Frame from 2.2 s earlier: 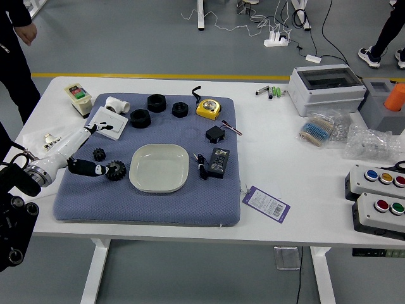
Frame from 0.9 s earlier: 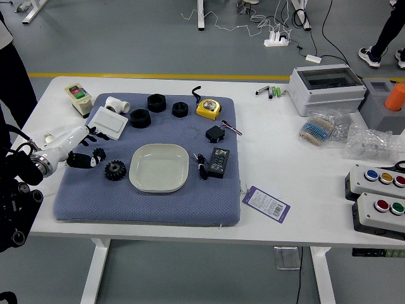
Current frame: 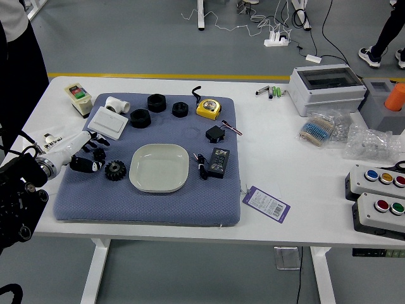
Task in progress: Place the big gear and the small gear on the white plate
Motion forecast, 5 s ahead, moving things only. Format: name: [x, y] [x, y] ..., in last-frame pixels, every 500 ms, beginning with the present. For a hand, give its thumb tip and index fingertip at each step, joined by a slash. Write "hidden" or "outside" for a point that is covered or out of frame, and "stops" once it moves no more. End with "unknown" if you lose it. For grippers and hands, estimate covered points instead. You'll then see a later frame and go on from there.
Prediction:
small black gear: [99, 155] [99, 155] [98, 156] [100, 149] [129, 149] [153, 170] [158, 182] stops
white and black robot hand: [103, 162]/[109, 144] [102, 161]/[109, 148] [101, 161]/[106, 153] [102, 154]/[108, 146] [129, 155]/[139, 146] [155, 174]/[165, 156] [155, 176]/[162, 142] [131, 173]/[143, 136] [113, 180]/[127, 145] [112, 182]/[124, 152] [116, 181]/[127, 158]

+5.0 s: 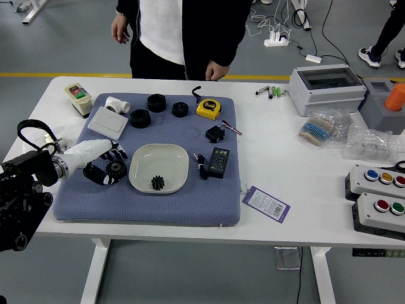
big black gear: [116, 170] [114, 162] [122, 151] [152, 150] [168, 157] [162, 159] [158, 155] stops
white and black robot hand: [116, 181]/[127, 158] [115, 172]/[122, 153] [124, 162]/[131, 141] [152, 161]/[161, 140] [169, 165]/[178, 143] [167, 162]/[177, 131] [166, 155]/[168, 108] [157, 152]/[143, 112] [180, 185]/[186, 170] [213, 215]/[220, 204] [187, 187]/[188, 176]

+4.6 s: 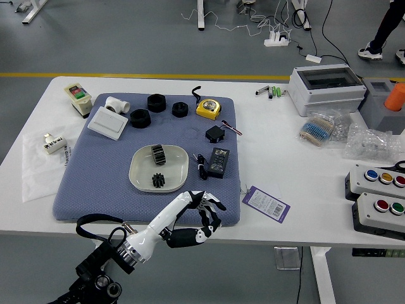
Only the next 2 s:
white and black robot hand: [219, 220]/[225, 210] [179, 179]/[178, 168] [118, 152]/[115, 143] [80, 144]/[77, 139] [66, 138]/[63, 135]

